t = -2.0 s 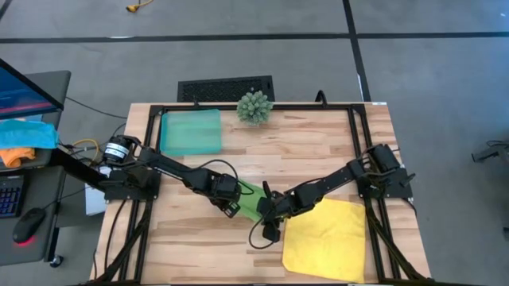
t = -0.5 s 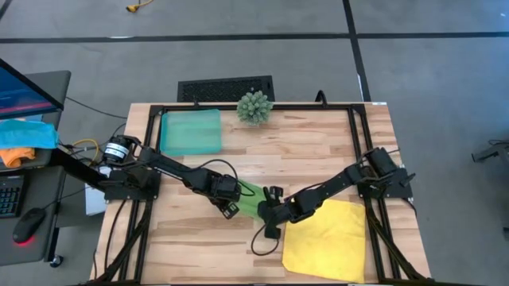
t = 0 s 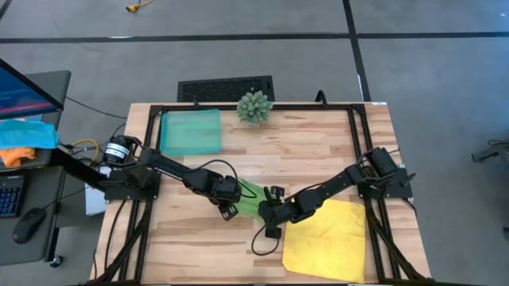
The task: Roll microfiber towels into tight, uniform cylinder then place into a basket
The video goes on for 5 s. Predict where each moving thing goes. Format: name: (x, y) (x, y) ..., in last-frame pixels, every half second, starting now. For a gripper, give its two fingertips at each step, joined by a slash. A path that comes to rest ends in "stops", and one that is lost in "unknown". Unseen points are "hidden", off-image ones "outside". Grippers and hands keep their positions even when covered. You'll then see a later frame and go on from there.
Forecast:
robot's left gripper: (226, 200)/(228, 204) (223, 195)/(225, 202) (228, 202)/(227, 211) (234, 203)/(233, 212) (237, 203)/(236, 211) (236, 200)/(235, 209) (233, 206)/(235, 214) (232, 214)/(236, 220) stops
robot's right gripper: (263, 216)/(264, 210) (264, 216)/(264, 210) (264, 216)/(264, 210) (264, 217)/(265, 211) (264, 217)/(265, 211) (264, 218)/(264, 212) (268, 220)/(268, 214) (274, 216)/(274, 210) (277, 214)/(278, 208) (273, 227)/(271, 218) (271, 226)/(267, 215)

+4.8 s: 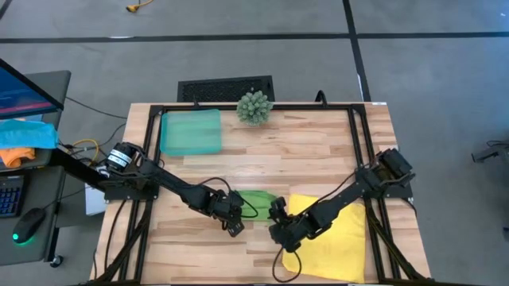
green microfiber towel: (256, 206) (255, 206) (251, 204) (248, 203) (248, 203) (247, 203) (246, 203) (244, 209) (242, 221) (242, 212) (243, 213)
robot's left gripper: (233, 216)/(237, 222) (233, 216)/(236, 222) (233, 214)/(236, 222) (232, 212)/(233, 221) (226, 216)/(226, 225) (229, 211)/(228, 220) (226, 207)/(226, 216) (226, 213)/(226, 213) (221, 226)/(221, 227) (222, 209)/(223, 210) (222, 214)/(223, 214)
robot's right gripper: (271, 228)/(267, 217) (271, 222)/(268, 212) (269, 216)/(269, 211) (268, 212)/(268, 211) (268, 213)/(268, 212) (268, 213)/(268, 212) (268, 214)/(268, 213) (266, 223)/(266, 222) (263, 240)/(263, 239) (258, 234)/(258, 233) (260, 231)/(260, 228)

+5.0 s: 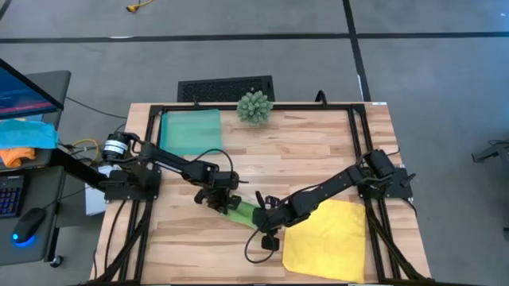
robot's left gripper: (222, 214)/(223, 214) (222, 215)/(223, 215) (222, 215)/(223, 215) (223, 216)/(224, 216) (224, 216)/(225, 217) (224, 216)/(227, 217) (219, 218)/(224, 223) (216, 206)/(219, 212) (224, 213)/(224, 223) (230, 211)/(230, 220) (229, 208)/(232, 216)
robot's right gripper: (260, 231)/(260, 228) (271, 225)/(272, 217) (261, 224)/(261, 216) (256, 220)/(256, 213) (261, 225)/(261, 220) stops

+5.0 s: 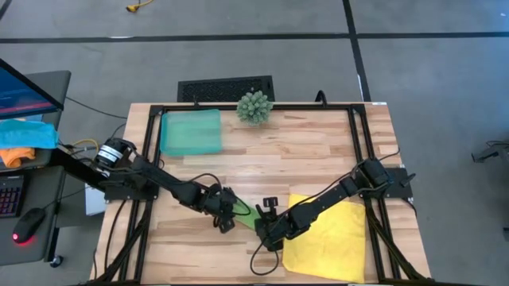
robot's right gripper: (263, 225)/(263, 221) (265, 223)/(265, 220) (269, 221)/(269, 217) (283, 212)/(282, 209) (300, 203)/(301, 199) (291, 207)/(292, 204) (277, 222)/(280, 215) (273, 222)/(277, 214) (272, 218)/(277, 211) (268, 224)/(272, 217) (268, 223)/(272, 216)

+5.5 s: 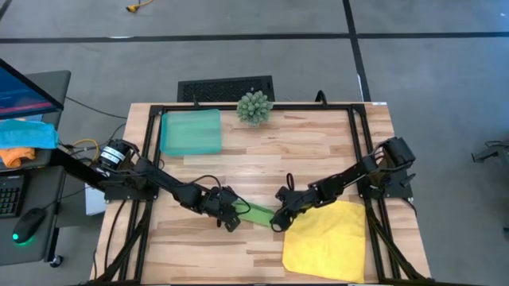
robot's left gripper: (234, 209)/(237, 214) (235, 208)/(238, 213) (235, 208)/(238, 213) (233, 209)/(237, 220) (228, 195)/(231, 206) (230, 194)/(234, 204) (221, 188)/(224, 198) (227, 195)/(229, 204) (227, 199)/(231, 207) (232, 199)/(235, 207) (237, 201)/(239, 208)

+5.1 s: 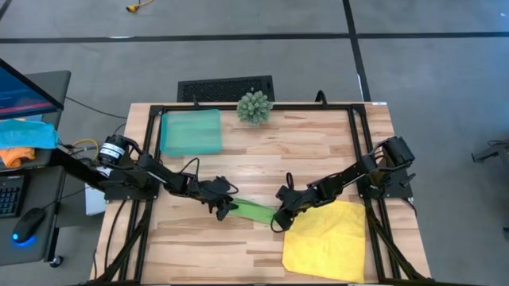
green microfiber towel: (253, 211) (247, 207) (230, 178) (216, 146) (203, 131) (202, 135) (201, 139) (201, 143) (202, 146) stops
teal plastic basket: (191, 133) (191, 133) (191, 133) (191, 133) (191, 133) (191, 133) (191, 133) (193, 134) (197, 137) stops
robot's left gripper: (237, 203)/(239, 208) (235, 202)/(235, 202) (214, 172)/(215, 172) (200, 144)/(201, 144) (187, 129)/(187, 130) (178, 132)/(178, 132) (180, 134)/(180, 134) (178, 133)/(178, 134) (181, 141)/(181, 141) (183, 147)/(184, 147) (180, 148)/(184, 150)
robot's right gripper: (274, 215)/(275, 214) (265, 207)/(265, 207) (246, 179)/(247, 179) (236, 143)/(237, 143) (216, 136)/(217, 135) (211, 133)/(211, 132) (213, 137)/(213, 136) (214, 142)/(214, 141) (219, 148)/(219, 147) (221, 151)/(221, 150) (223, 152)/(224, 151)

